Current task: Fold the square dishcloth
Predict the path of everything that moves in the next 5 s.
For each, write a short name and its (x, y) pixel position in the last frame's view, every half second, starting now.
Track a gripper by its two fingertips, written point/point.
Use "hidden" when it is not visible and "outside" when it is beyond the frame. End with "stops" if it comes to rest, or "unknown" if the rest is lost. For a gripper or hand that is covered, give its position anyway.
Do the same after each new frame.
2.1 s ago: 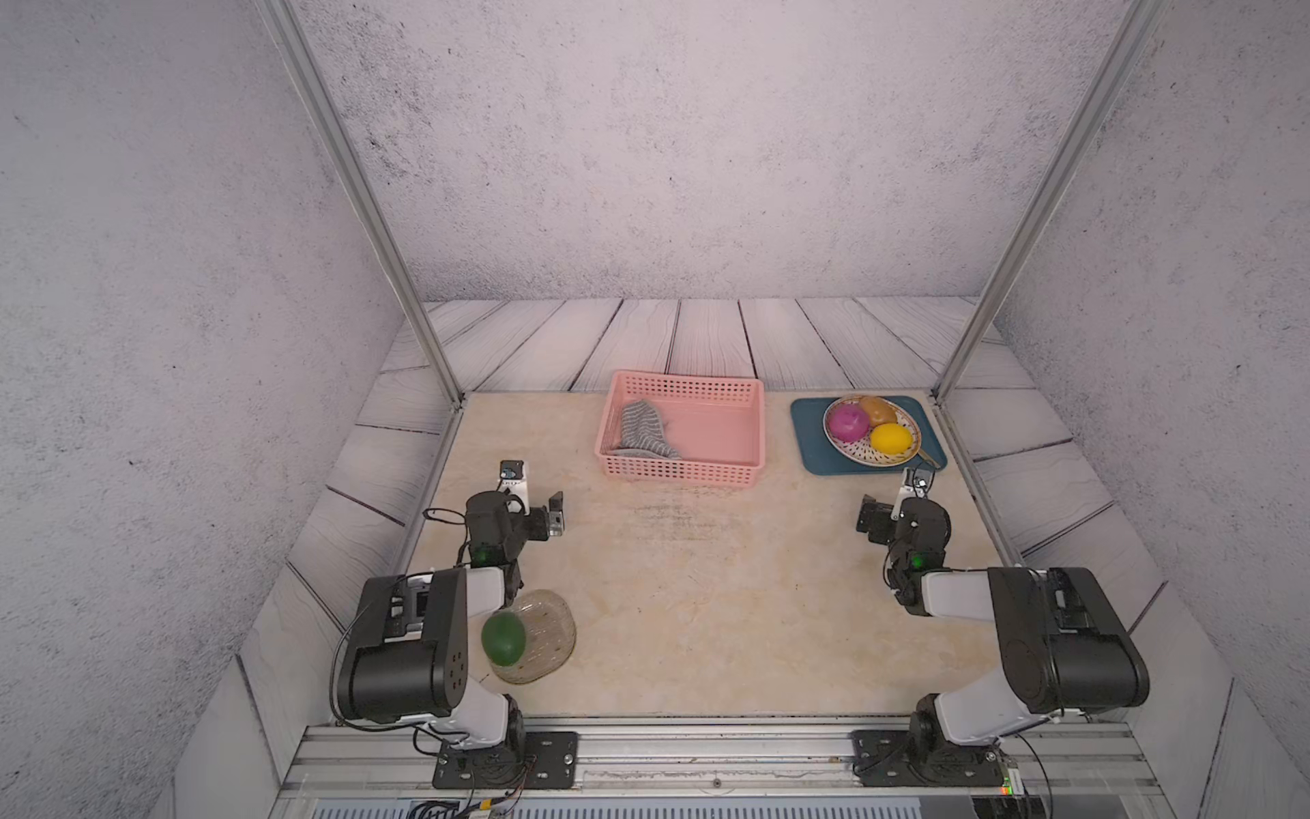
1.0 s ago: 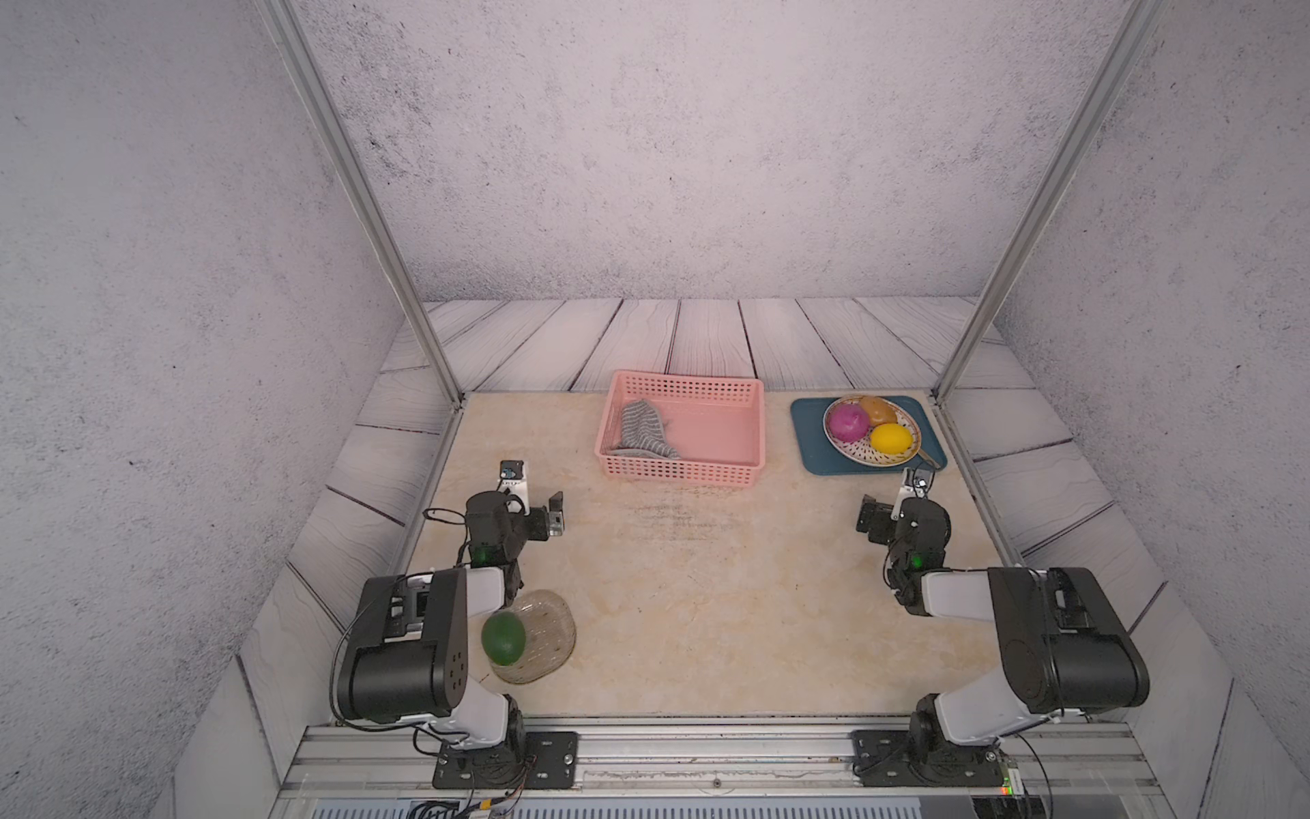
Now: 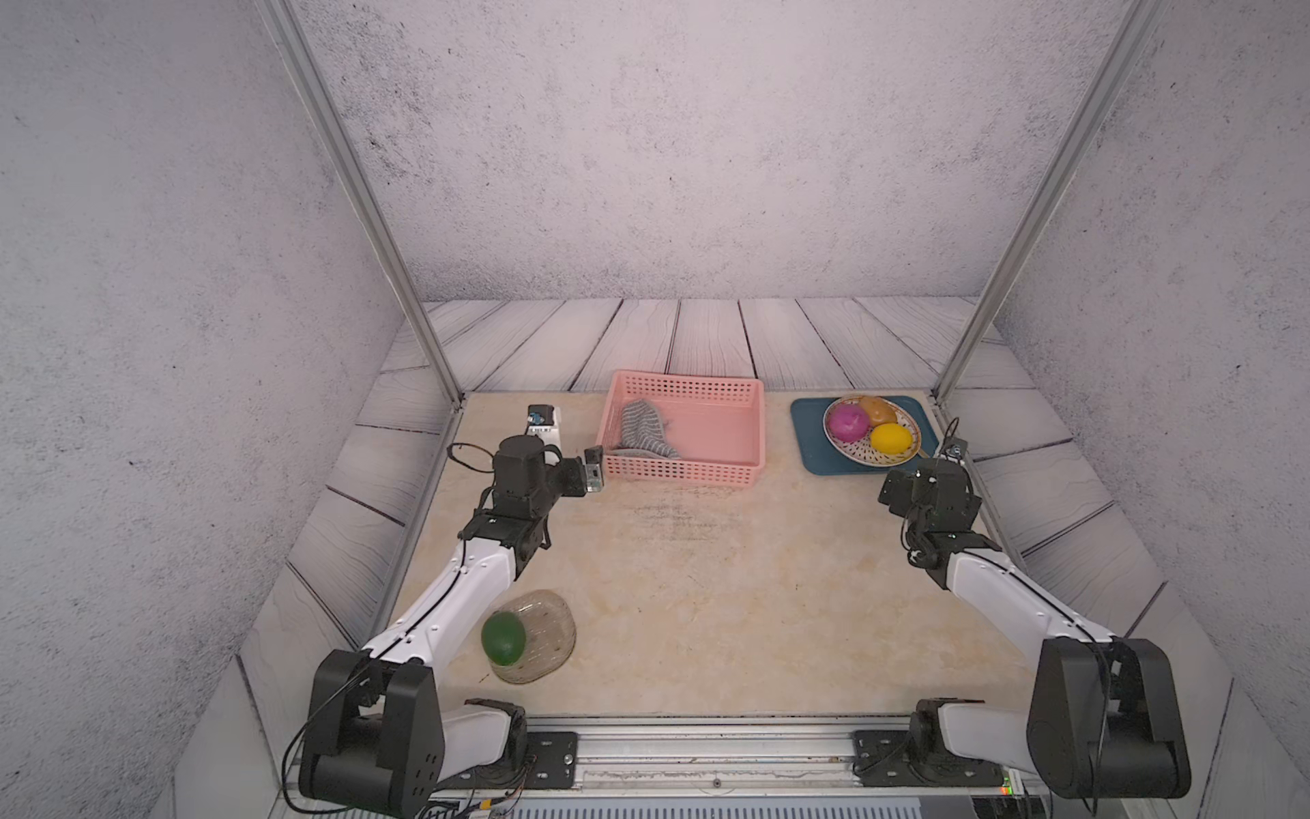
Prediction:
grey striped dishcloth: (643, 430) hidden hidden hidden hidden (651, 426) (664, 409) (678, 425) (698, 480) (719, 534) (729, 561)
robot's left gripper: (548, 450)/(599, 449) (633, 415)/(680, 422) (634, 427)/(680, 433) (631, 437)/(674, 446) (642, 452)/(656, 455) (657, 439)/(659, 439) (664, 379)/(666, 380) (667, 427)/(669, 428) (687, 503)/(689, 504) (713, 533)/(715, 534) (703, 543)/(741, 572)
robot's right gripper: (899, 476)/(955, 495) (901, 478)/(956, 499) (896, 483)/(951, 501) (894, 483)/(949, 501) (894, 482)/(949, 500) (894, 481)/(949, 500) (896, 481)/(951, 500) (899, 481)/(953, 501) (899, 484)/(950, 506) (862, 519)/(906, 539) (825, 544)/(866, 557)

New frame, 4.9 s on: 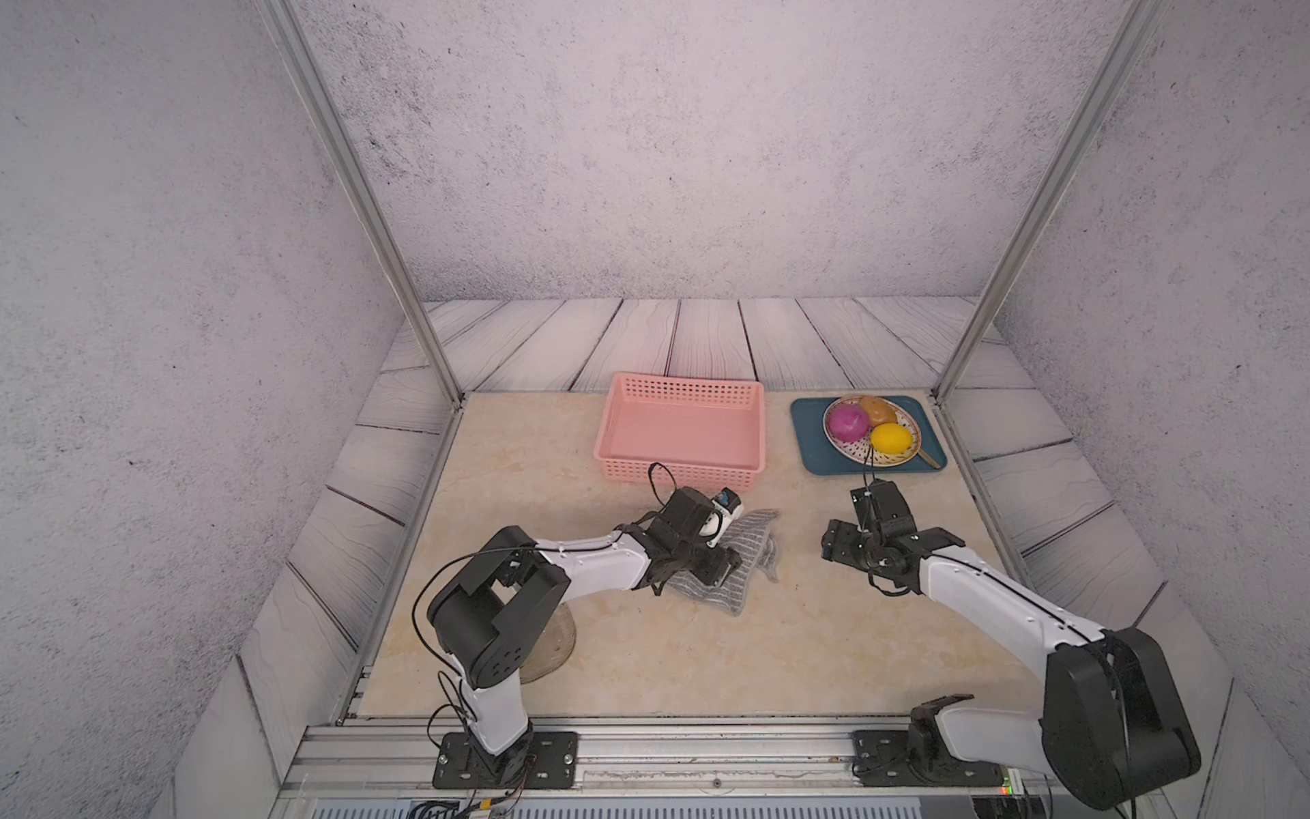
grey striped dishcloth: (729, 561) (729, 562) (729, 563) (728, 565) (727, 569) (723, 535) (719, 557) (718, 559) (717, 560) (714, 560) (715, 540)
robot's left gripper: (714, 543)/(739, 563) (660, 533)/(708, 553) (623, 544)/(663, 546) (640, 564)/(666, 563) (656, 566)/(658, 566) (644, 530)/(646, 530) (636, 576)/(639, 575) (642, 575)/(645, 574) (638, 578)/(641, 577) (636, 579)/(639, 578) (631, 547)/(634, 546)
robot's right gripper: (829, 541)/(872, 555) (813, 532)/(853, 544) (787, 506)/(821, 517) (768, 509)/(796, 519) (770, 519)/(772, 520) (801, 488)/(804, 489) (797, 520)/(819, 526) (781, 545)/(808, 548) (749, 599)/(774, 599) (745, 611)/(752, 610) (767, 561)/(768, 561)

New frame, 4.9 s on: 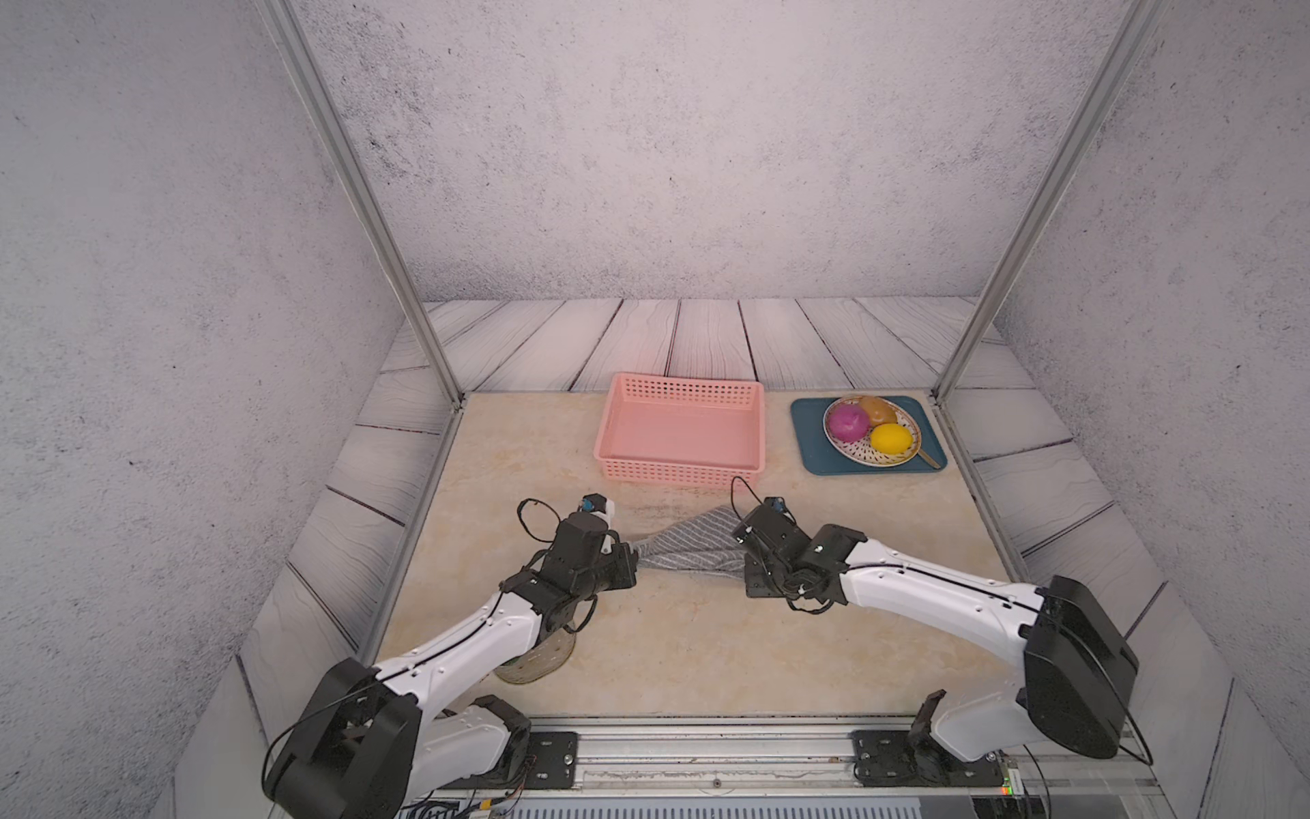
grey striped dishcloth: (714, 547) (716, 500) (720, 498) (745, 549) (759, 579) stops
robot's left gripper: (632, 555)/(635, 555) (642, 479)/(645, 478) (657, 490)/(660, 490) (684, 593)/(688, 594) (641, 611)/(673, 617) (644, 559)/(679, 559) (667, 556)/(702, 546) (694, 538)/(722, 528) (720, 504)/(741, 498) (696, 520)/(716, 519) (691, 541)/(694, 541)
robot's right gripper: (764, 575)/(765, 575) (789, 480)/(790, 480) (800, 499)/(801, 499) (823, 589)/(824, 589) (839, 609)/(841, 610) (828, 569)/(866, 576) (799, 516)/(835, 522) (793, 519)/(823, 525) (795, 518)/(820, 524) (797, 522)/(821, 528) (800, 543)/(823, 550)

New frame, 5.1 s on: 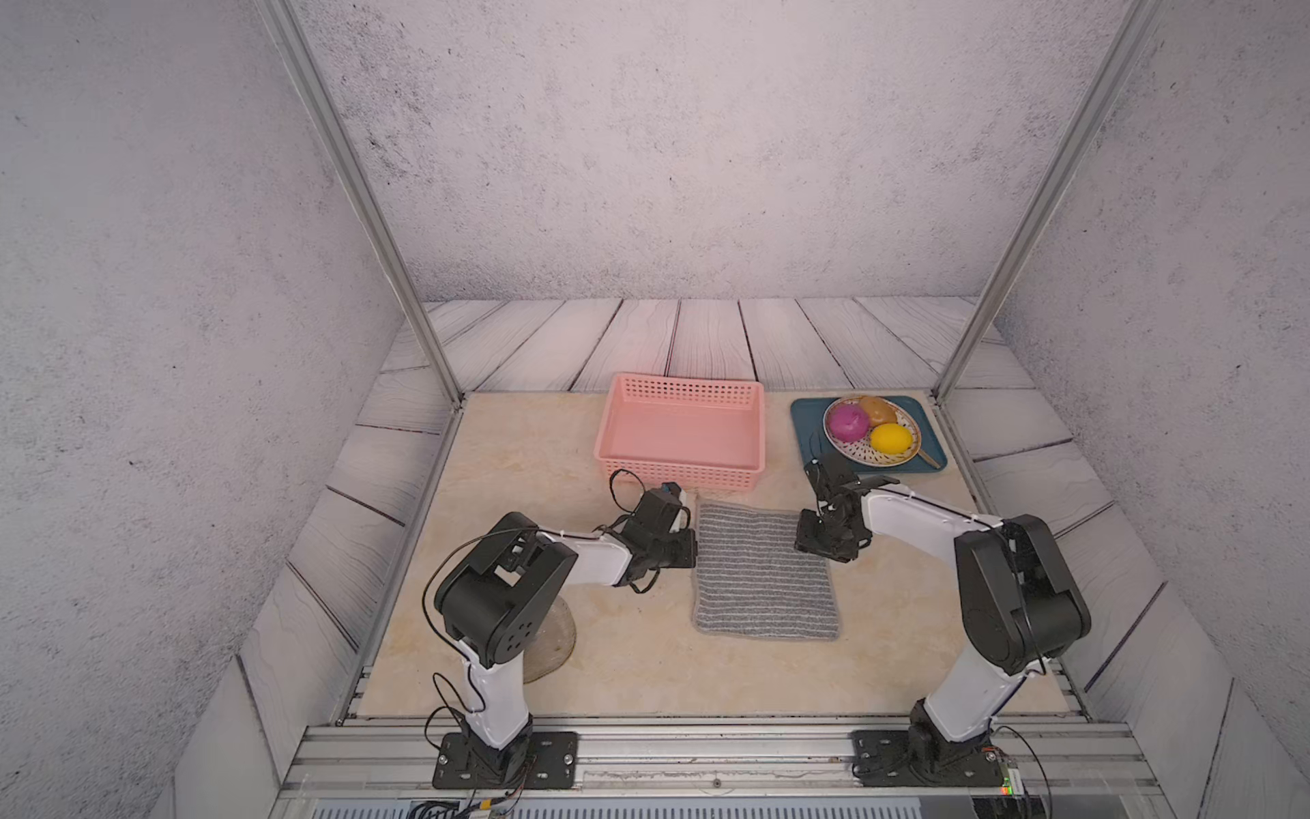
grey striped dishcloth: (763, 573) (766, 577) (767, 579) (766, 578) (766, 577) (766, 575) (768, 577) (755, 569) (753, 550) (748, 529) (747, 536)
robot's left gripper: (693, 550)/(695, 550) (666, 564)/(691, 565) (673, 511)/(697, 513) (680, 513)/(704, 519) (688, 510)/(697, 513) (691, 511)/(694, 512) (692, 513)/(695, 514) (692, 493)/(696, 494) (692, 483)/(695, 484) (686, 459)/(689, 460) (690, 483)/(693, 484)
robot's right gripper: (800, 546)/(824, 553) (804, 547)/(827, 552) (804, 503)/(827, 508) (803, 503)/(826, 508) (802, 510)/(824, 515) (798, 508)/(814, 511) (802, 510)/(802, 510) (804, 509)/(805, 510) (807, 494)/(807, 494) (806, 465)/(807, 465) (805, 490)/(806, 491)

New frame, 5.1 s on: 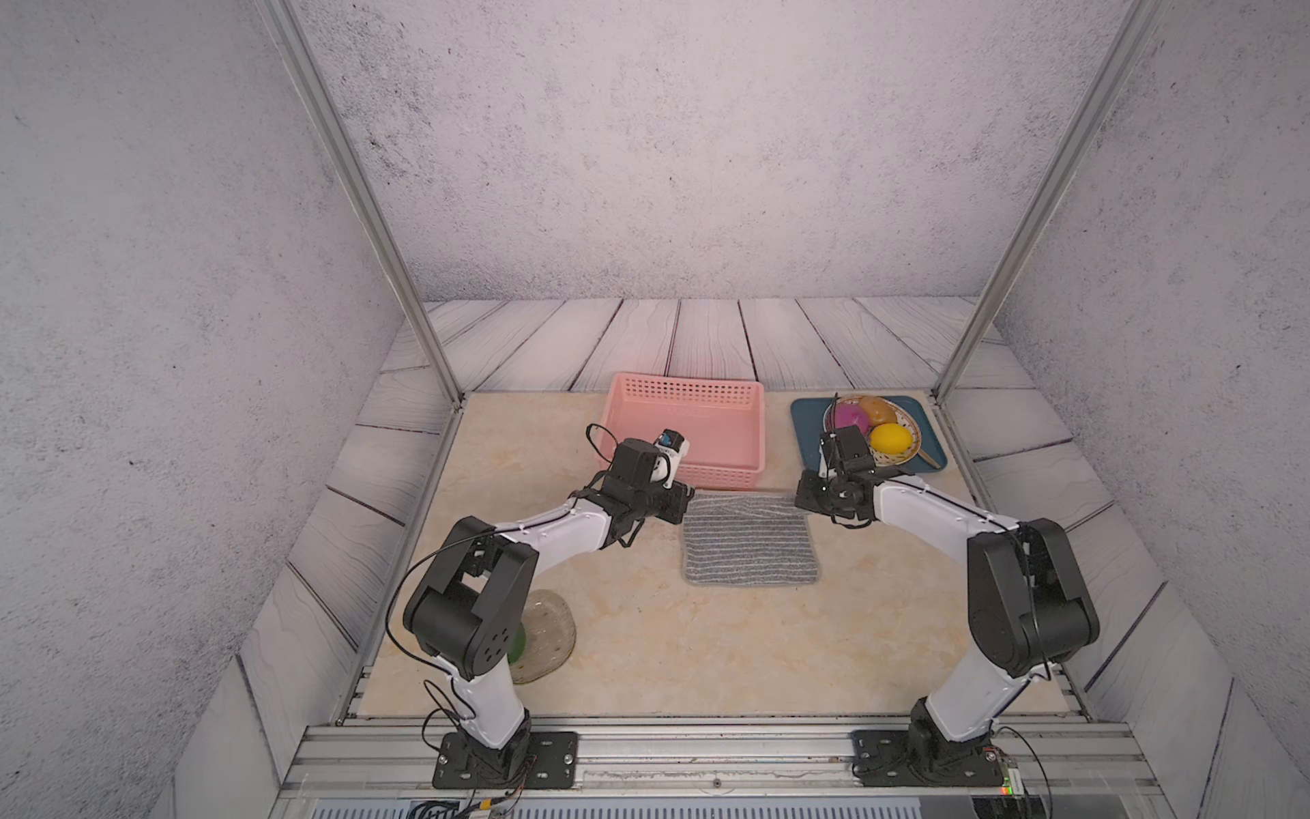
robot's left gripper: (689, 491)/(692, 492) (686, 519)/(689, 520) (687, 530)/(690, 531) (686, 539)/(689, 540) (689, 547)/(692, 548) (679, 561)/(692, 565) (674, 575)/(688, 579) (665, 580)/(683, 585) (667, 550)/(686, 555) (699, 556)/(715, 560) (695, 571)/(704, 573)
robot's right gripper: (806, 496)/(807, 497) (808, 520)/(808, 520) (810, 525)/(811, 525) (811, 534)/(812, 534) (812, 548)/(813, 548) (808, 560)/(817, 564) (810, 569)/(825, 576) (827, 576)/(841, 583) (818, 558)/(830, 563) (795, 568)/(806, 571) (798, 580)/(808, 583)

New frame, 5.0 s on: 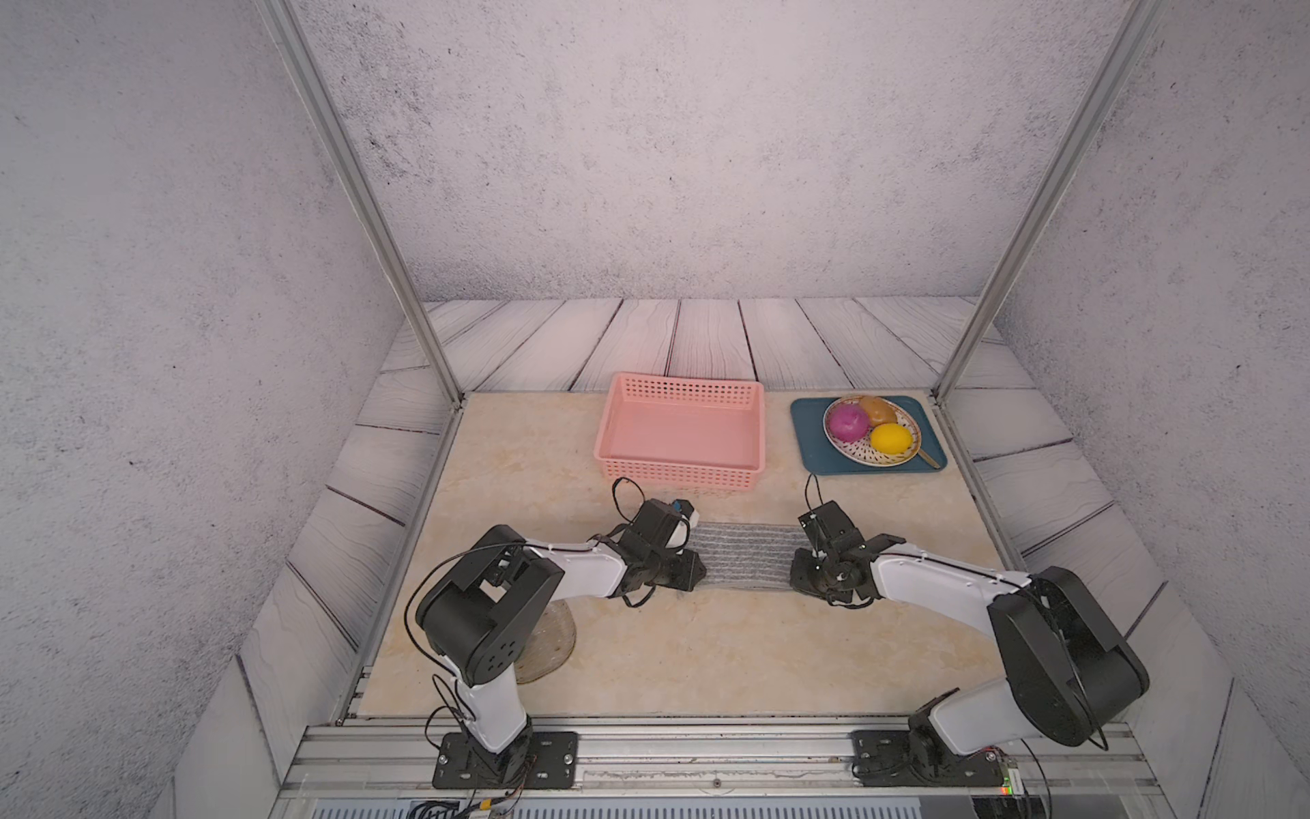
robot's left gripper: (695, 571)/(704, 573) (684, 577)/(701, 579) (692, 539)/(706, 541) (681, 543)/(691, 544) (679, 539)/(693, 539) (668, 522)/(693, 523) (671, 549)/(696, 553) (668, 564)/(690, 567) (674, 569)/(695, 571) (694, 571)/(709, 571) (703, 573)/(712, 572)
robot's right gripper: (798, 580)/(808, 583) (799, 570)/(811, 573) (782, 526)/(792, 528) (786, 535)/(795, 537) (793, 528)/(801, 531) (808, 516)/(822, 519) (815, 556)/(831, 561) (812, 569)/(820, 572) (830, 569)/(830, 569) (837, 558)/(838, 558) (814, 546)/(815, 545)

